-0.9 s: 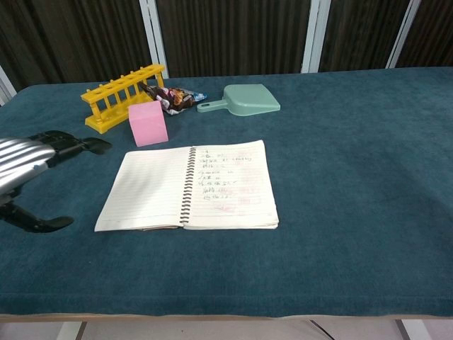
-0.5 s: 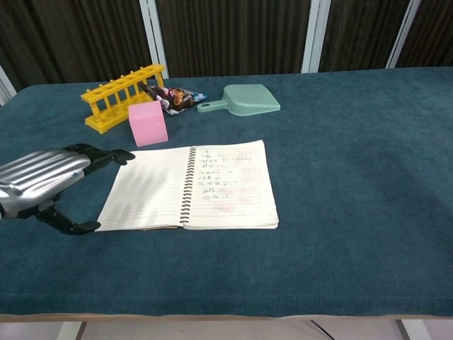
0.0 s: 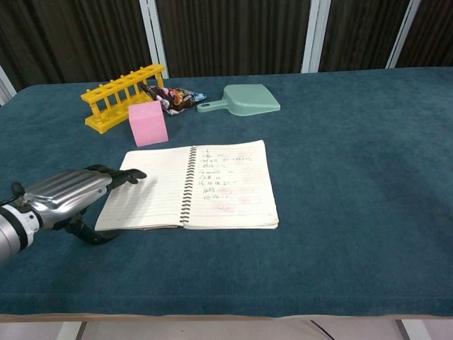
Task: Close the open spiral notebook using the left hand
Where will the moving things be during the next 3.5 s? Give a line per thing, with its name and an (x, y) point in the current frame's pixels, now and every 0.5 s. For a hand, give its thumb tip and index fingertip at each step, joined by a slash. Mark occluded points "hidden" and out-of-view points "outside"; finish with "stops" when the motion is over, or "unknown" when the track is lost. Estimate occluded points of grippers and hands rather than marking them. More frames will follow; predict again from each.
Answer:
spiral notebook: (190, 187) (192, 184) (196, 179) (210, 177) (235, 185) (241, 188) stops
pink cube: (148, 123) (149, 122) (148, 121) (145, 123) hidden (150, 133) stops
robot hand: (118, 233)/(147, 176) (120, 215)/(147, 167) (133, 191)/(154, 162) (162, 166)/(175, 154) (214, 166)/(241, 130) (238, 193)/(260, 134) (210, 162)/(222, 120) outside

